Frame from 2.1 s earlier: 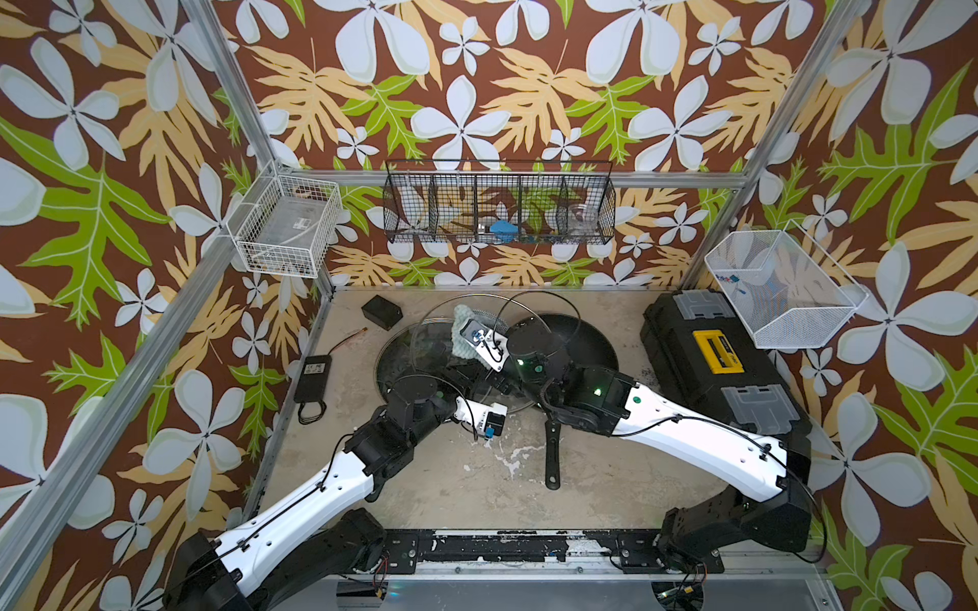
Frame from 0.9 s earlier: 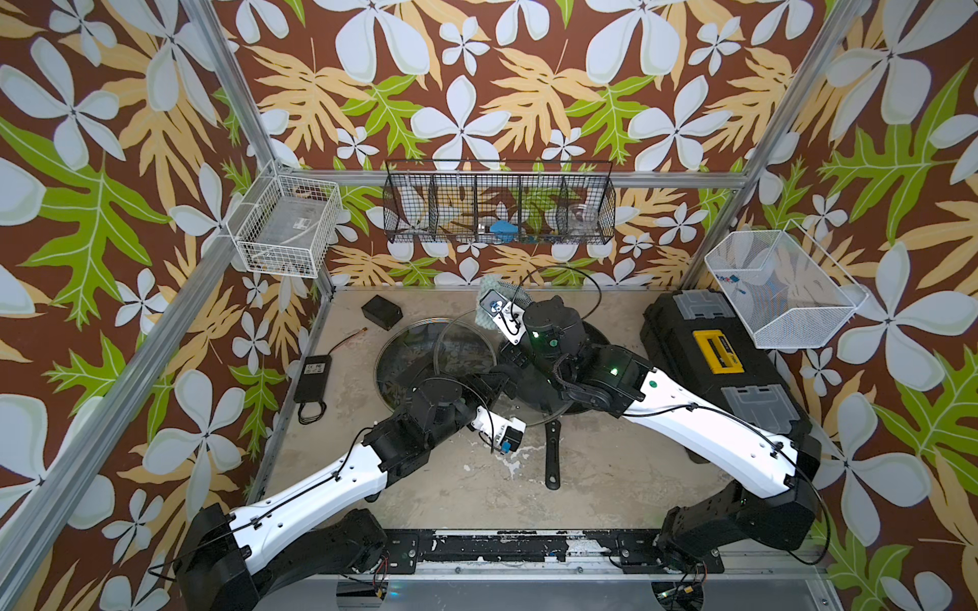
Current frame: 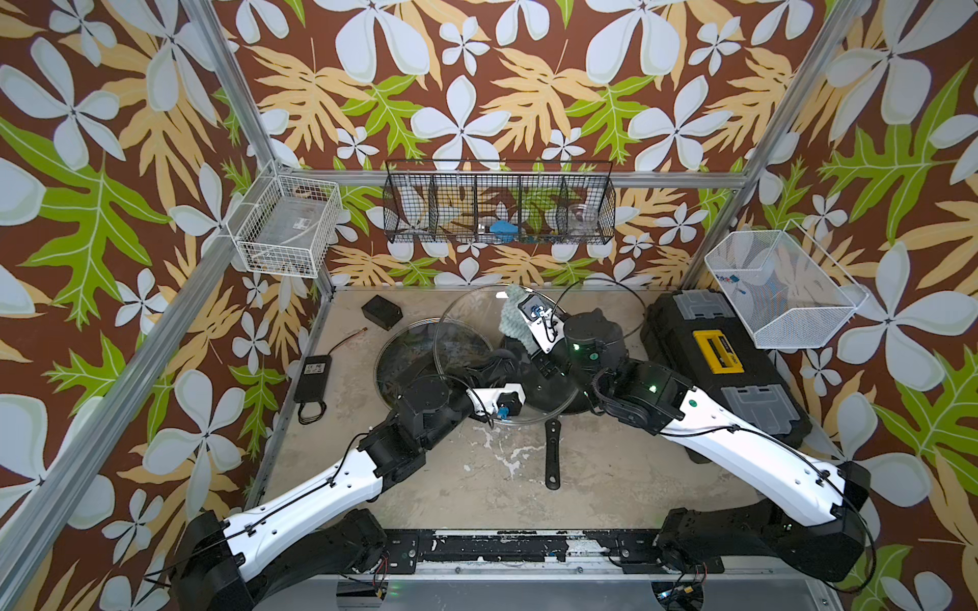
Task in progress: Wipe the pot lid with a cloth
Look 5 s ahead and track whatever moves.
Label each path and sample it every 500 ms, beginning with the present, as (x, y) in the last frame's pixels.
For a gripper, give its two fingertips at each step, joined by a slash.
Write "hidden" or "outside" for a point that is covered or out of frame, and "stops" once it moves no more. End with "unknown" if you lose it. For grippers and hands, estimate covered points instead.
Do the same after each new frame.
glass pot lid: (507, 354) (504, 339) (494, 319) (494, 308) (486, 302) (489, 305) (488, 306) (483, 302) (474, 297) stops
light green cloth: (520, 318) (542, 313) (530, 331) (501, 359) (507, 349) (520, 347) (575, 314) (553, 321) (515, 328) (488, 343) (504, 319)
left gripper: (498, 356)/(509, 365) (491, 341)/(503, 350) (480, 324)/(494, 331) (474, 313)/(490, 317) (464, 309)/(479, 314) (465, 310)/(481, 315) (463, 311)/(478, 317) (459, 307)/(474, 314) (453, 304)/(469, 311) stops
right gripper: (521, 328)/(527, 324) (546, 325)/(552, 321) (535, 341)/(541, 336) (503, 367)/(509, 362) (512, 357)/(519, 352) (522, 355)/(528, 351) (575, 323)/(581, 319) (555, 329)/(561, 324) (519, 338)/(525, 333) (491, 354)/(497, 349) (509, 329)/(516, 325)

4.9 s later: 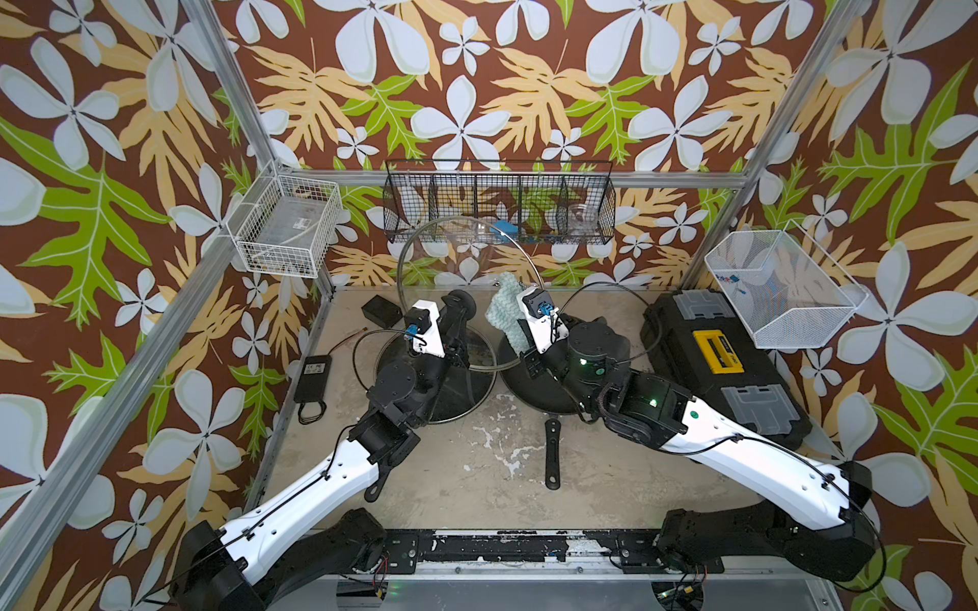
glass pot lid: (471, 295) (474, 292) (478, 295) (479, 297) (489, 312) (488, 323) (488, 333) (486, 340) stops
light green cloth: (509, 312) (483, 348) (492, 333) (513, 321) (502, 327) (498, 321) (493, 315) (486, 312) (475, 313) (477, 304) (469, 301)
left gripper: (451, 302)/(466, 309) (451, 299)/(466, 305) (455, 304)/(471, 310) (463, 307)/(477, 314) (474, 322)/(486, 331) (476, 334)/(487, 343) (477, 346)/(487, 356) (477, 354)/(486, 364) stops
right gripper: (515, 322)/(521, 318) (487, 356)/(494, 351) (498, 342)/(504, 338) (518, 329)/(524, 324) (505, 337)/(511, 332) (499, 332)/(505, 327) (494, 327)/(500, 322) (486, 324)/(492, 320) (475, 325)/(481, 321) (477, 316)/(483, 312) (469, 313)/(475, 309)

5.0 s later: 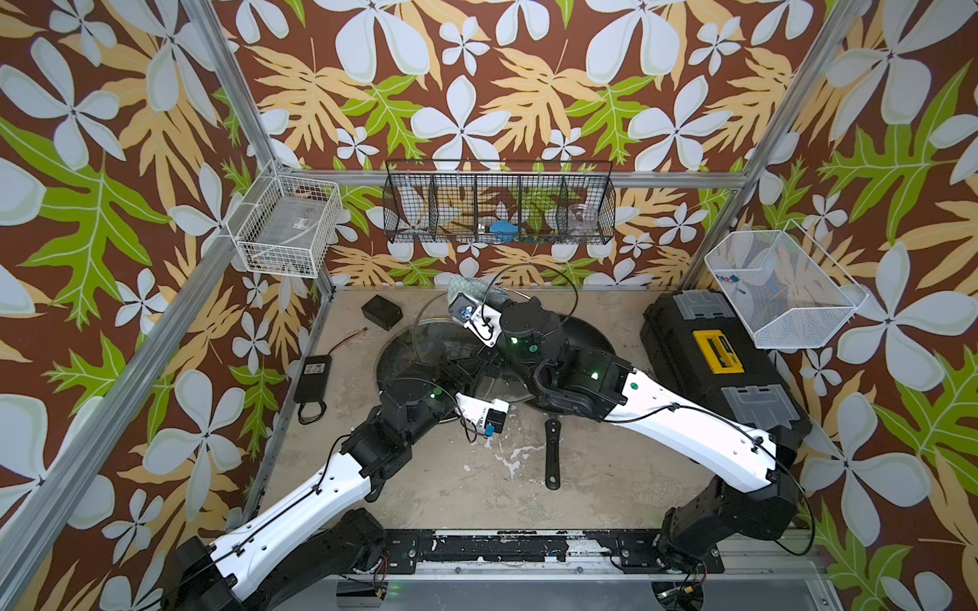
glass pot lid: (483, 344) (488, 342) (490, 332) (505, 318) (527, 317) (542, 333) (559, 351) (558, 359) stops
light green cloth: (469, 301) (501, 300) (517, 309) (570, 325) (605, 359) (599, 386) (603, 399) (614, 399) (623, 397) stops
left gripper: (472, 357)/(481, 368) (478, 351)/(488, 361) (478, 339)/(490, 348) (491, 318)/(503, 327) (514, 313)/(528, 321) (533, 326)/(547, 333) (550, 341)/(564, 348) (552, 350)/(565, 356) stops
right gripper: (469, 313)/(475, 309) (501, 312)/(508, 307) (518, 322)/(524, 317) (572, 337)/(579, 333) (607, 368)/(613, 363) (601, 392)/(607, 389) (604, 403)/(610, 399) (614, 403)/(620, 399) (622, 402)/(628, 399) stops

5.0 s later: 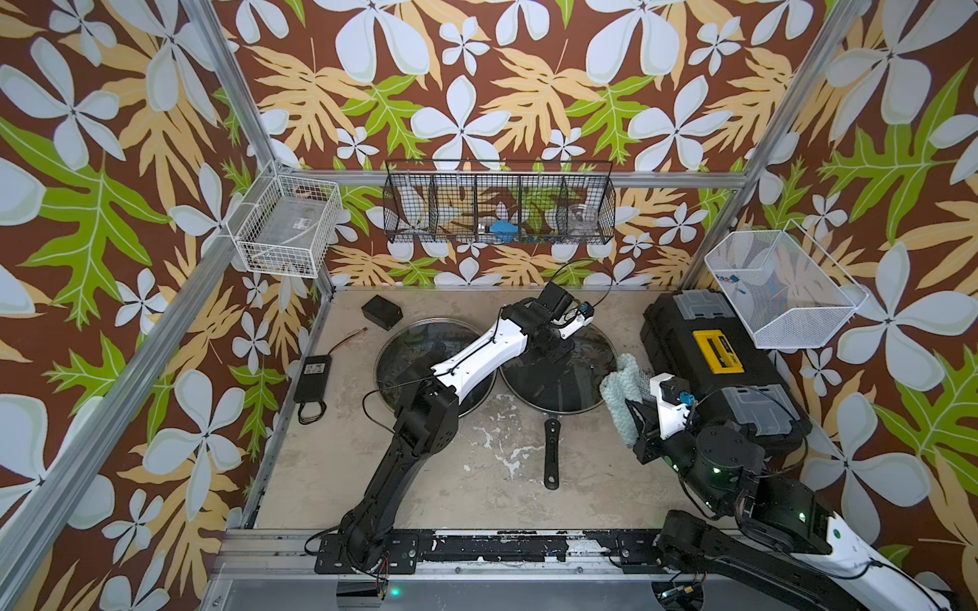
light green cloth: (623, 397) (625, 396) (613, 394) (605, 405) (600, 421) (594, 438) (591, 448) stops
left gripper: (549, 350)/(570, 360) (550, 341)/(573, 353) (531, 349)/(553, 361) (493, 393)/(513, 393) (474, 392)/(487, 397) (462, 377)/(465, 392) (442, 345)/(439, 367) (405, 359)/(403, 376) (400, 370)/(400, 385) (398, 373)/(398, 388) (395, 376)/(396, 390)
right gripper: (623, 402)/(630, 399) (625, 402)/(631, 397) (614, 401)/(620, 396) (606, 412)/(612, 408) (601, 415)/(605, 405) (596, 414)/(597, 397) (602, 399)/(602, 377) (623, 390)/(634, 367) stops

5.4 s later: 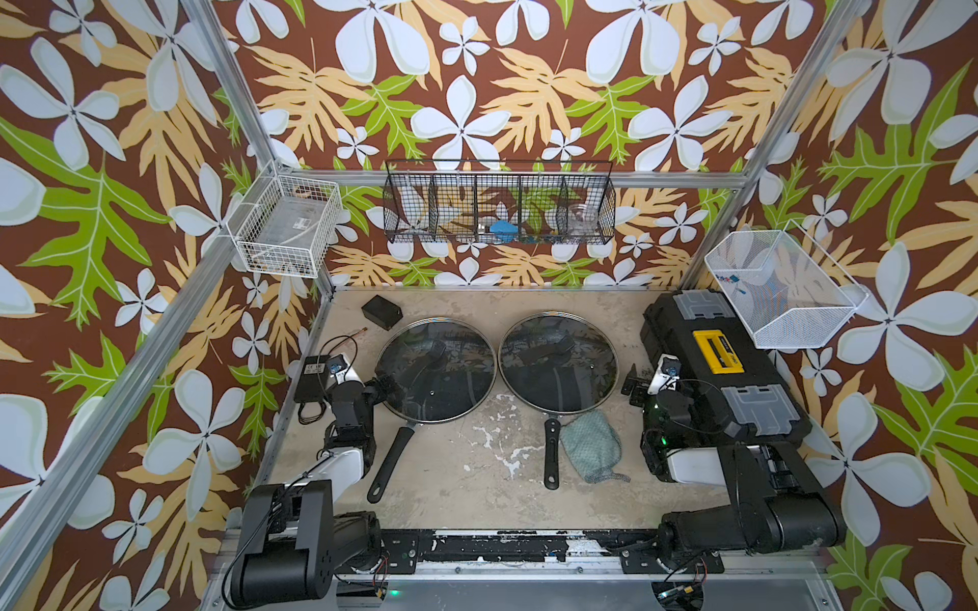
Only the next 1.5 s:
left gripper: (393, 379)/(394, 393) (400, 383)/(400, 397) (408, 388)/(406, 401) (414, 391)/(411, 405)

